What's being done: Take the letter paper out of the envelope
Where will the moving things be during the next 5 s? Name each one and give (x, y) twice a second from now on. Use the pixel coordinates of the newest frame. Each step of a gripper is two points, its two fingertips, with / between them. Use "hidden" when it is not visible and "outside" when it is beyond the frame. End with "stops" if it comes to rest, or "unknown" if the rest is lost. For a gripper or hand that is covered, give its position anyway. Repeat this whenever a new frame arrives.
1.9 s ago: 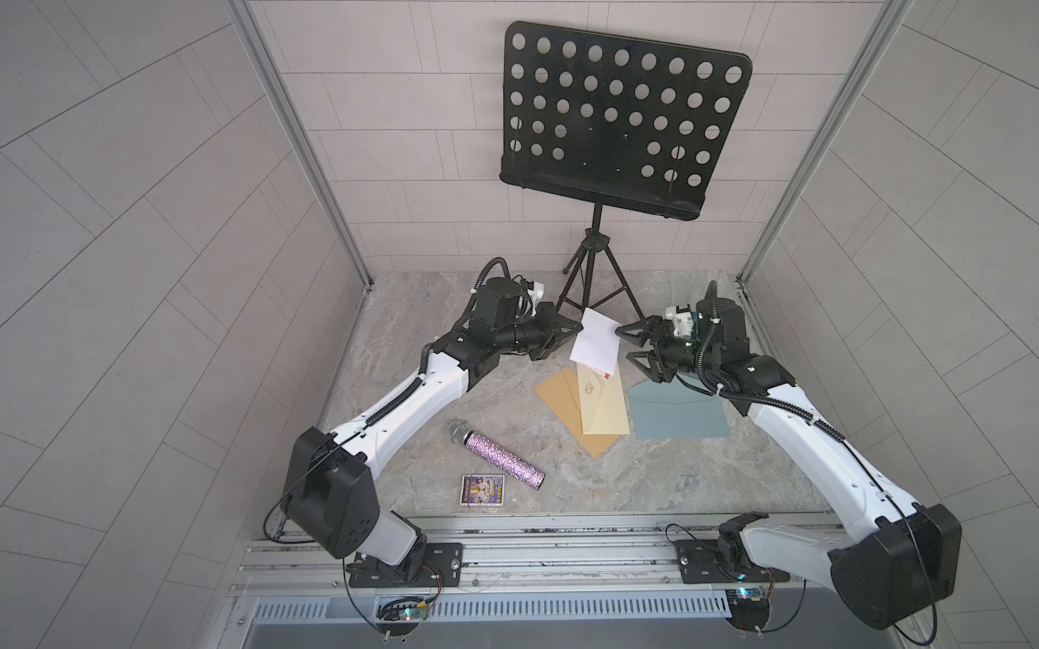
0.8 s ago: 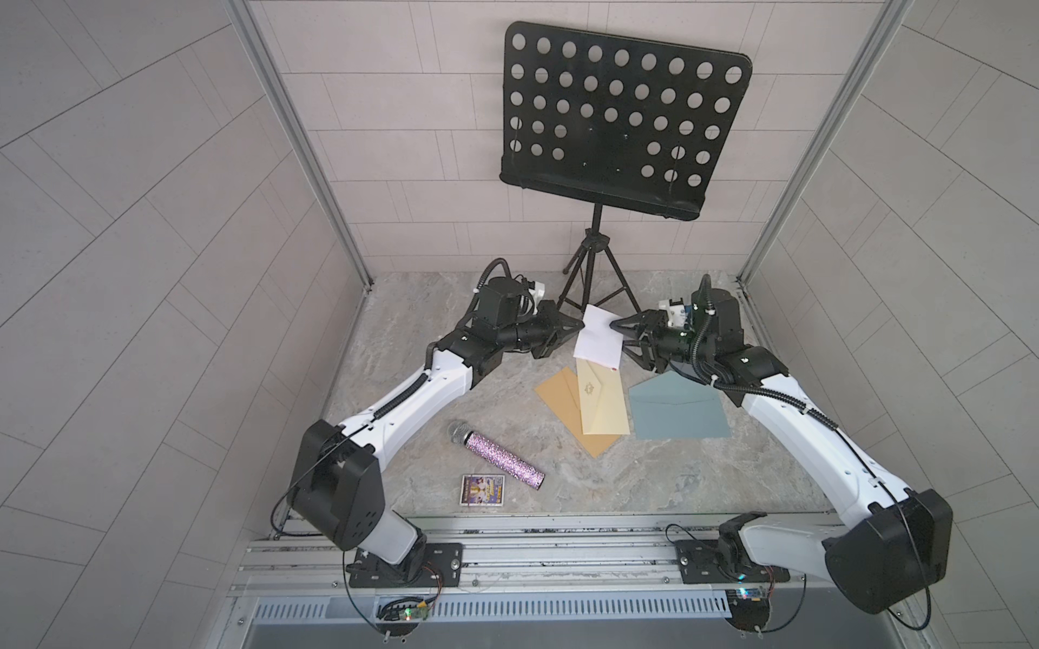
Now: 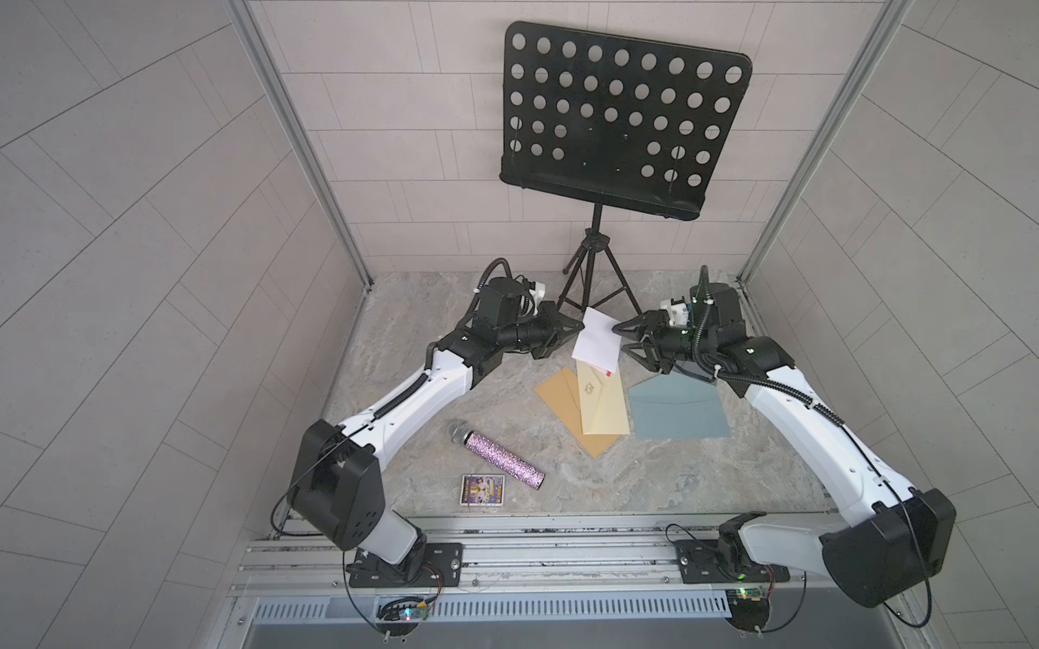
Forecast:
red-bordered letter paper: (599, 341) (599, 339) (599, 338) (598, 337) (599, 336) (604, 333) (620, 327) (595, 340) (576, 345) (568, 340) (563, 343)
left gripper: (584, 325)/(584, 328) (584, 325)/(584, 328) (584, 325)/(584, 328) (586, 325)/(586, 328) (587, 325)/(587, 328) (588, 322)/(586, 328) (581, 306)/(565, 332) (571, 313)/(545, 346) (566, 332)/(541, 363) (558, 342)/(547, 368) (559, 340)/(556, 349)
right gripper: (612, 329)/(623, 349) (611, 325)/(623, 346) (609, 322)/(621, 342) (604, 319)/(616, 339) (592, 321)/(615, 340) (591, 325)/(598, 332) (606, 330)/(608, 333) (596, 357)/(599, 360) (594, 366)/(597, 371) (589, 363)/(592, 368) (583, 368)/(586, 376)

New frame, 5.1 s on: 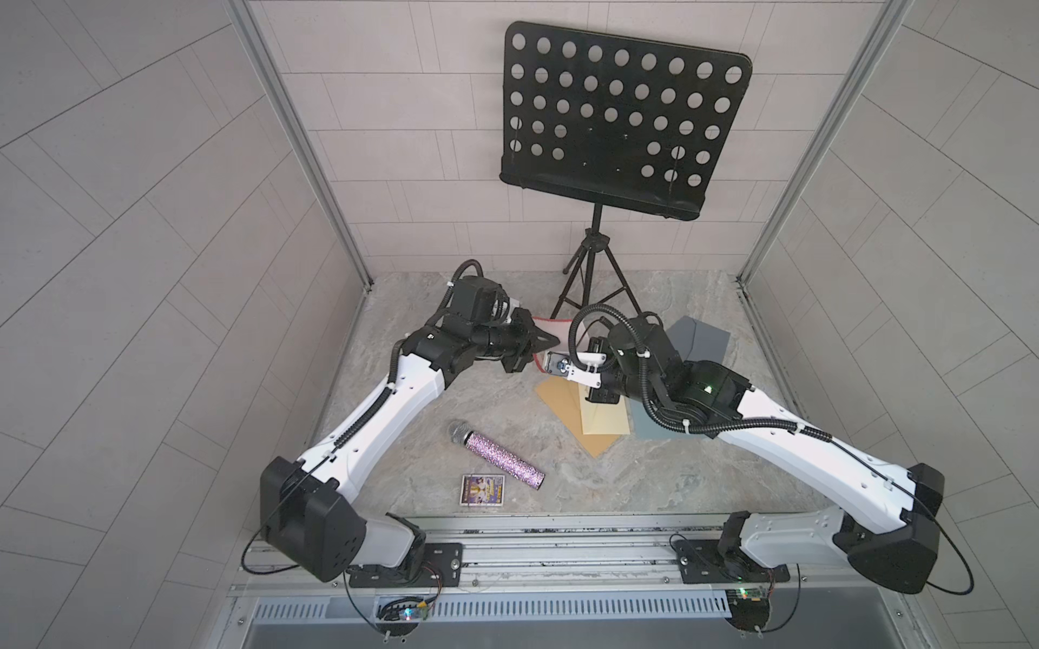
red-bordered letter paper: (562, 344) (549, 320) (543, 327) (548, 331) (551, 335) (556, 337) (556, 335) (507, 332) (453, 329) (437, 333) (435, 326)
left gripper: (560, 339)/(558, 344) (544, 308)/(542, 312) (539, 314)/(539, 317) (544, 317)/(544, 321) (545, 325)/(545, 328) (543, 333)/(543, 337) (537, 338)/(536, 343) (499, 332)/(497, 337) (453, 325)/(451, 330) (429, 321)/(427, 326) (432, 318)/(429, 325)
right gripper: (581, 370)/(584, 378) (581, 385)/(614, 367) (585, 318)/(603, 338) (556, 321)/(558, 325) (558, 323)/(560, 327) (567, 324)/(568, 329) (567, 323)/(569, 328) (583, 330)/(595, 345) (601, 344)/(612, 359) (606, 354)/(615, 367) (609, 354)/(619, 367)

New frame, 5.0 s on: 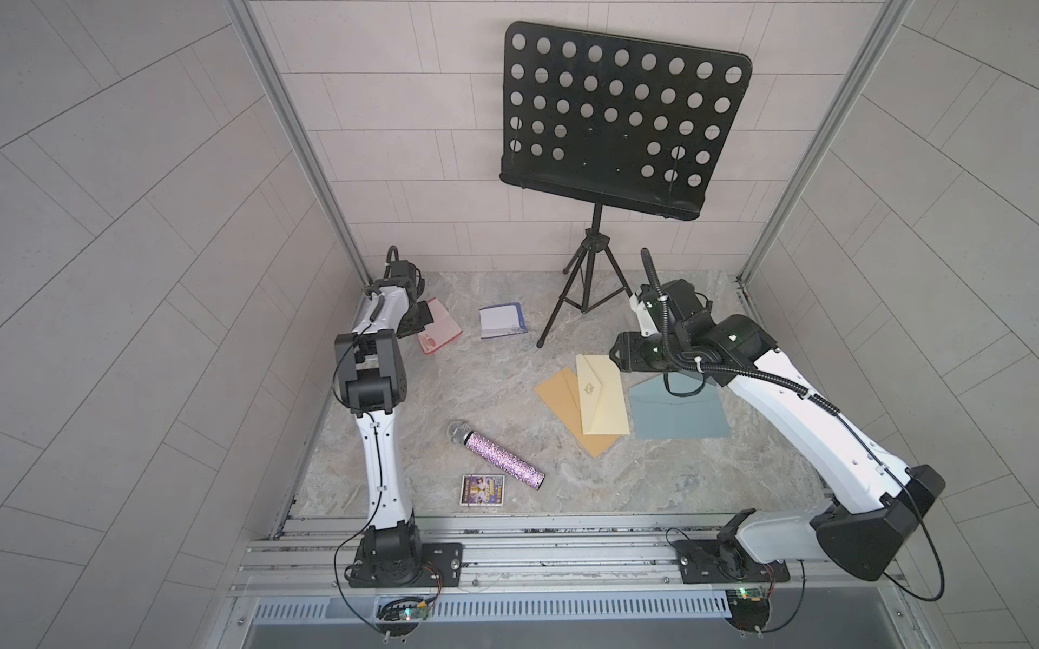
cream envelope: (602, 394) (602, 394) (602, 394) (602, 394) (593, 392) (578, 382) (570, 366) (562, 350) (559, 346) (558, 344) (563, 333)
left gripper: (432, 318)/(429, 325) (424, 310)/(432, 331) (441, 313)/(451, 332) (494, 343)/(507, 362) (510, 340)/(524, 359) (519, 326)/(530, 345) (525, 329)/(529, 351) (531, 332)/(528, 357) (534, 335)/(531, 352) (536, 339)/(534, 344) (536, 323)/(535, 326)
right gripper: (609, 354)/(619, 367) (617, 370)/(627, 381) (598, 382)/(610, 389) (584, 383)/(597, 390) (572, 383)/(582, 388) (565, 380)/(570, 384) (566, 376)/(571, 380) (566, 372)/(571, 376) (569, 372)/(574, 375) (571, 372)/(576, 375) (594, 366)/(599, 369)

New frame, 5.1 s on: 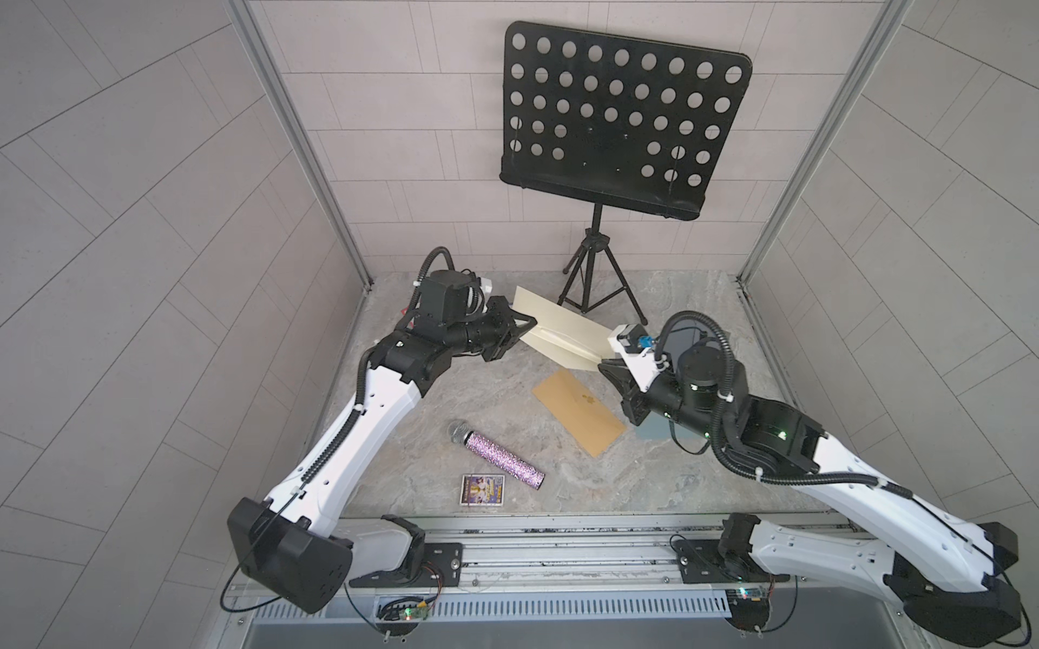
cream envelope: (563, 331) (560, 341) (559, 343) (558, 345) (558, 349) (558, 350) (557, 349) (563, 344) (578, 332) (585, 319) (590, 310)
left gripper: (536, 320)/(536, 323) (542, 329)/(541, 333) (544, 329)/(543, 333) (543, 331)/(542, 335) (542, 335)/(541, 338) (542, 336)/(542, 339) (542, 337)/(542, 340) (545, 331)/(544, 334) (551, 316)/(551, 319) (554, 308)/(553, 311) (553, 309)/(547, 319)
right gripper: (599, 365)/(604, 368) (573, 365)/(581, 372) (569, 381)/(577, 386) (563, 381)/(571, 386) (567, 382)/(574, 387) (568, 386)/(574, 391) (567, 387)/(573, 392) (588, 377)/(599, 388) (613, 349)/(633, 374) (612, 332)/(628, 353) (621, 320)/(622, 325)

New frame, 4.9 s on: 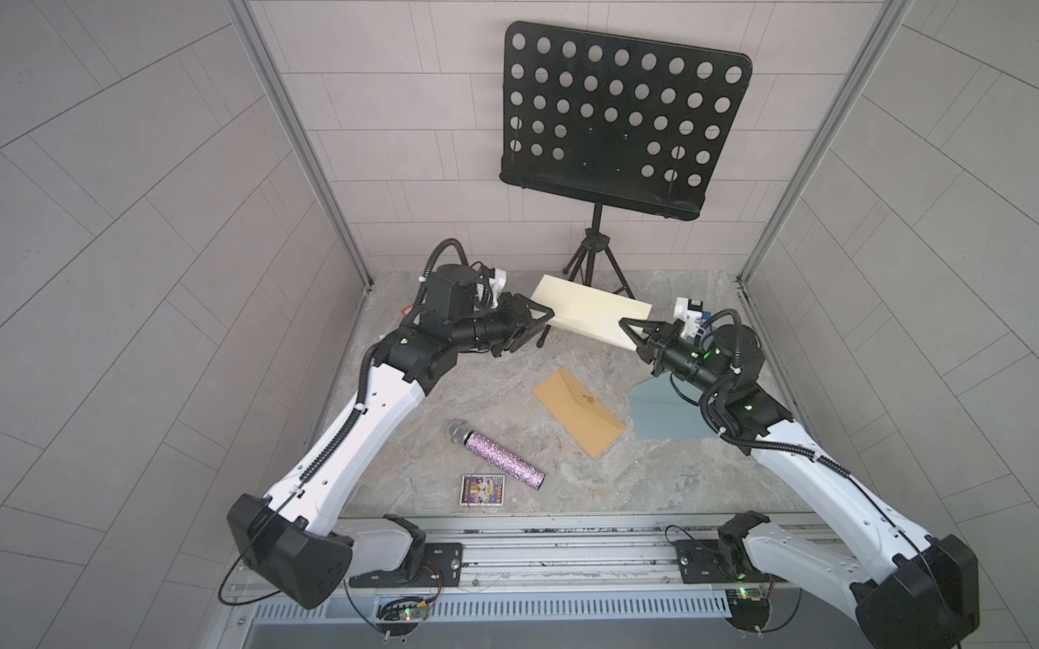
cream envelope: (589, 312) (594, 305) (594, 301) (593, 298) (595, 296) (596, 299) (597, 297) (599, 296) (598, 298) (579, 308) (568, 323)
left gripper: (554, 312)/(552, 316) (550, 300)/(528, 328) (545, 294)/(529, 323) (551, 297)/(541, 313) (552, 296)/(542, 312) (553, 301)/(543, 316) (557, 289)/(545, 310) (561, 287)/(548, 310) (562, 294)/(550, 311) (550, 295)/(546, 302) (543, 303)/(542, 308)
right gripper: (620, 321)/(622, 326) (623, 315)/(625, 320) (625, 311)/(627, 316) (626, 307)/(628, 312) (629, 304)/(631, 309) (627, 305)/(629, 309) (628, 305)/(630, 310) (631, 305)/(633, 310) (632, 306)/(633, 311) (647, 321)/(654, 330) (595, 353)/(607, 351)

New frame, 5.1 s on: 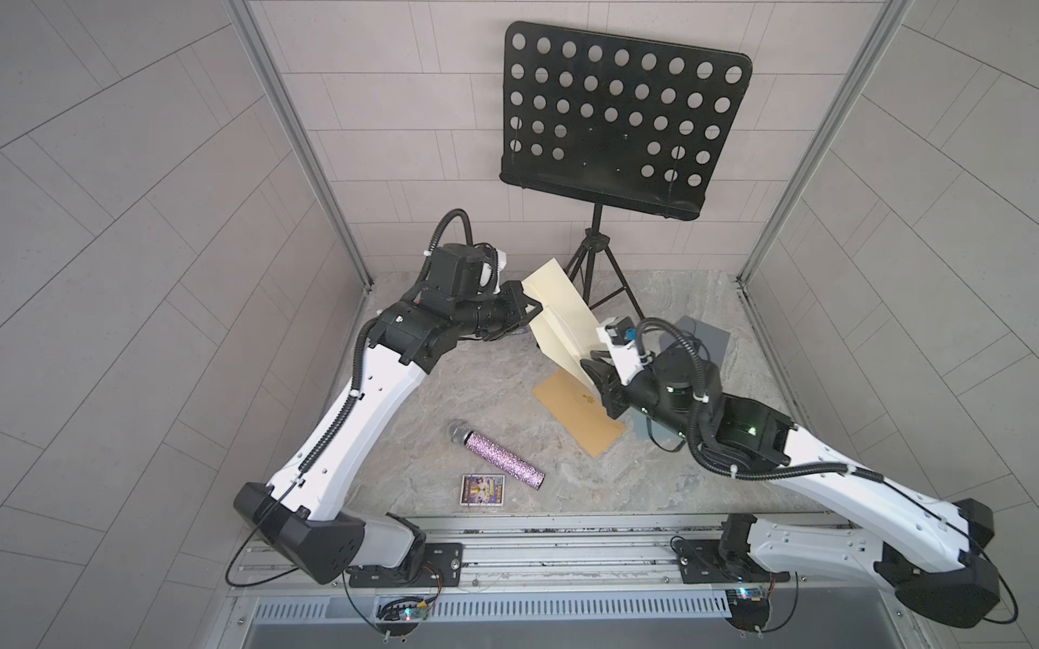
cream envelope: (567, 326) (562, 328) (562, 327) (562, 328) (562, 331) (563, 336) (560, 339) (559, 342) (558, 345) (550, 364) (534, 405)
left gripper: (542, 305)/(541, 310) (547, 312)/(545, 315) (548, 311)/(546, 315) (550, 312)/(548, 317) (554, 315)/(552, 320) (554, 316)/(552, 321) (554, 321)/(552, 326) (549, 324)/(548, 329) (545, 326)/(543, 331) (539, 342)/(537, 347) (529, 379)/(528, 384)
right gripper: (581, 360)/(594, 355) (555, 346)/(567, 347) (555, 348)/(566, 348) (558, 349)/(567, 349) (562, 349)/(570, 350) (560, 346)/(568, 350) (558, 346)/(565, 352) (561, 366)/(568, 370) (563, 386)/(571, 388) (561, 401)/(569, 403) (551, 410)/(560, 413)

